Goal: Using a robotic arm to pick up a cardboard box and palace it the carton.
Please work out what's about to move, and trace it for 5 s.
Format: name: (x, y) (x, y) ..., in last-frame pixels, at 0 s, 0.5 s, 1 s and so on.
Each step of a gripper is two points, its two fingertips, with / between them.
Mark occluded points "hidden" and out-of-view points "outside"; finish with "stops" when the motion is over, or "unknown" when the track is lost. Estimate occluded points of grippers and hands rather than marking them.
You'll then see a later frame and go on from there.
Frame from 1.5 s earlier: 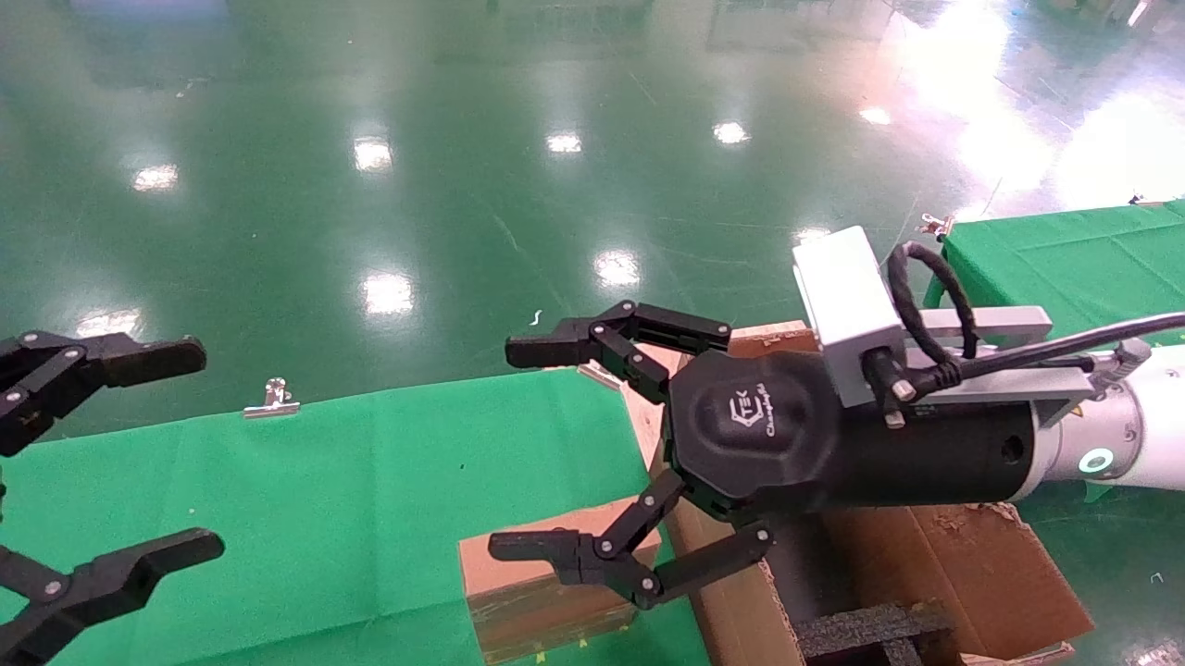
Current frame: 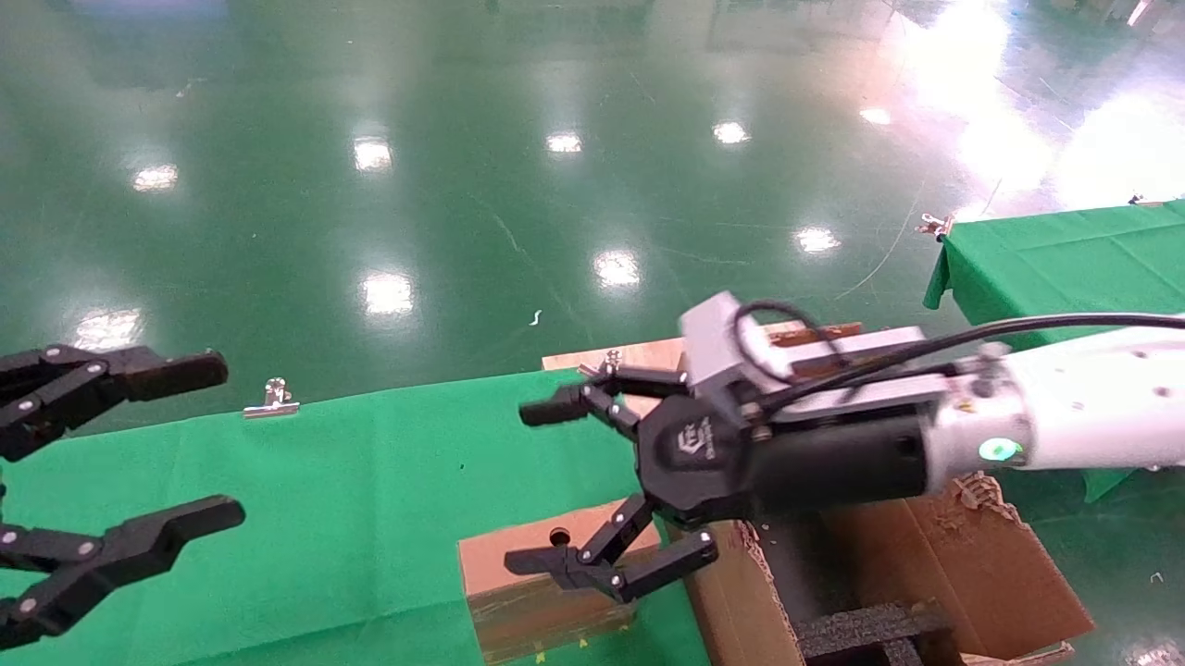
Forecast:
small cardboard box: (556, 583) (556, 583) (556, 583) (556, 584) (557, 586) (556, 573) (547, 498) (583, 394) (676, 310) (845, 396) (937, 451)
robot's left gripper: (39, 601)/(22, 445) (62, 554)/(51, 471) (68, 519)/(65, 497) (67, 512)/(66, 503) (66, 531)/(61, 487) (52, 576)/(38, 457) (25, 618)/(8, 438) (17, 628)/(0, 434) stops
robot's right gripper: (501, 570)/(506, 454) (525, 608)/(518, 511) (554, 606)/(531, 519) (565, 613)/(535, 531) (561, 611)/(534, 536) (550, 600)/(533, 551) (528, 536)/(522, 514) (549, 342)/(546, 322) (682, 285)/(683, 267) (867, 350)/(870, 335) (914, 412)/(917, 397)

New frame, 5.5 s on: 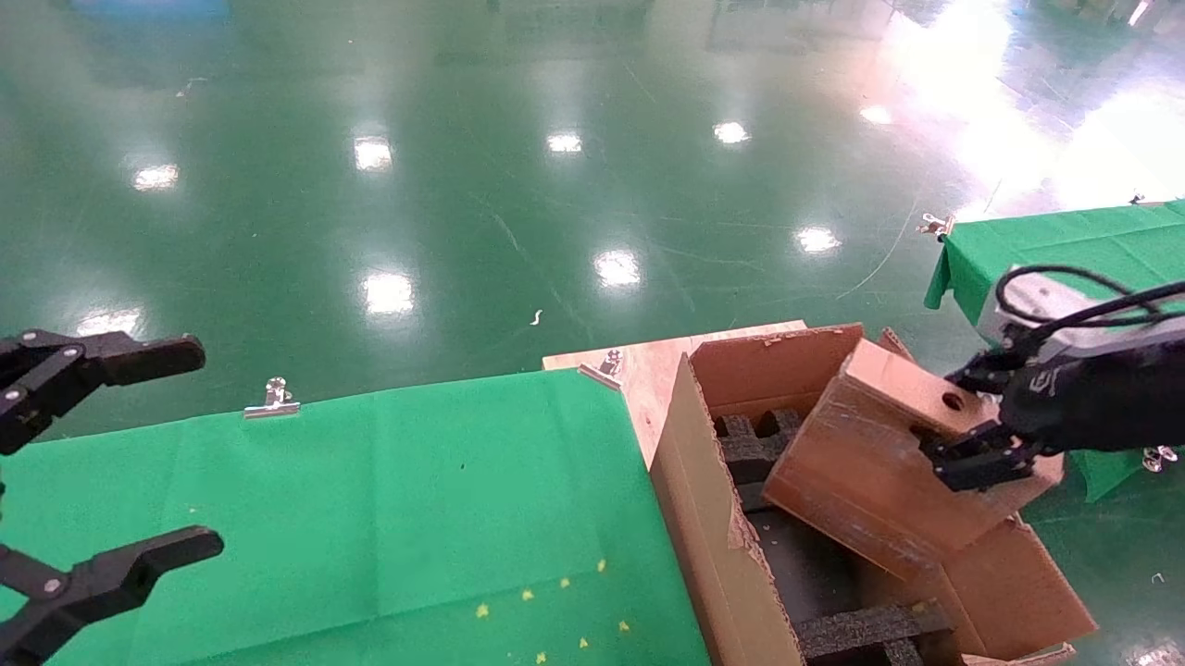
small cardboard box: (911, 459) (924, 493) (951, 498) (955, 482) (946, 483) (935, 489) (924, 500) (912, 514) (901, 528) (889, 535) (884, 536)
robot's right gripper: (893, 431)/(898, 420) (902, 453)/(910, 446) (923, 460)/(932, 455) (929, 446)/(940, 442) (925, 451)/(936, 448) (919, 455)/(929, 451) (904, 455)/(915, 451) (886, 482)/(896, 479) (871, 511)/(881, 508) (852, 523)/(861, 520) (848, 520)/(860, 516)

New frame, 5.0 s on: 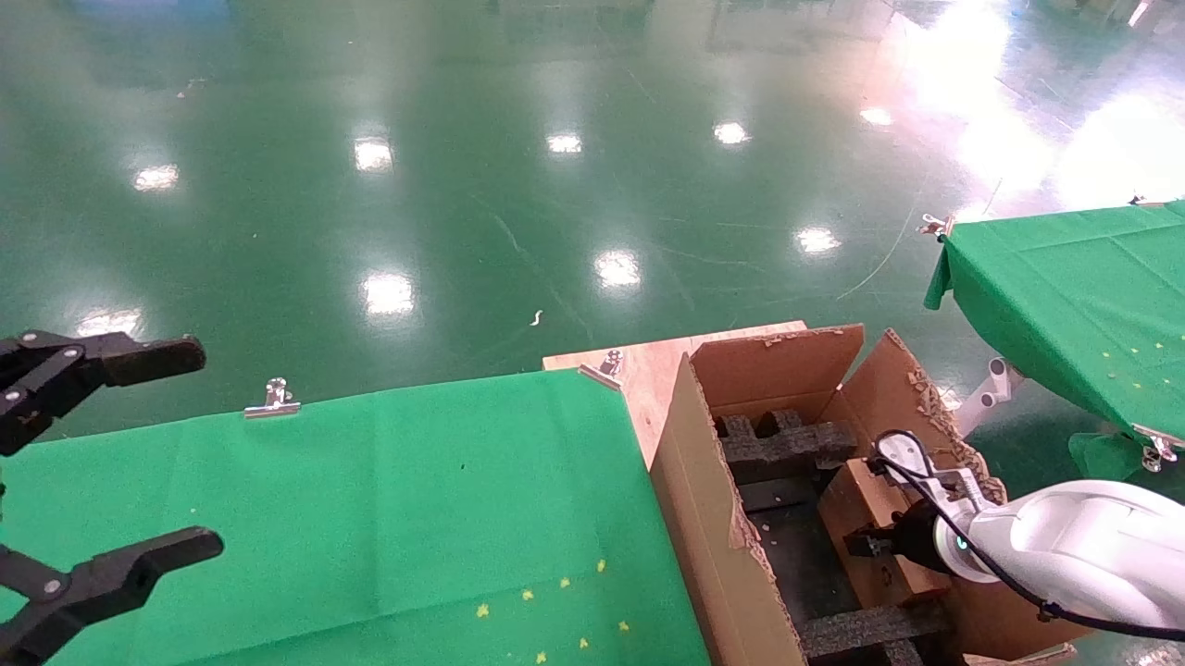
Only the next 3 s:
small cardboard box: (885, 537) (872, 532) (857, 542) stops
robot's right gripper: (848, 521)/(859, 517) (844, 502)/(870, 492) (791, 413)/(838, 394) (699, 309)/(756, 288) (676, 294)/(734, 275) (638, 343)/(691, 316) (573, 404)/(618, 361)

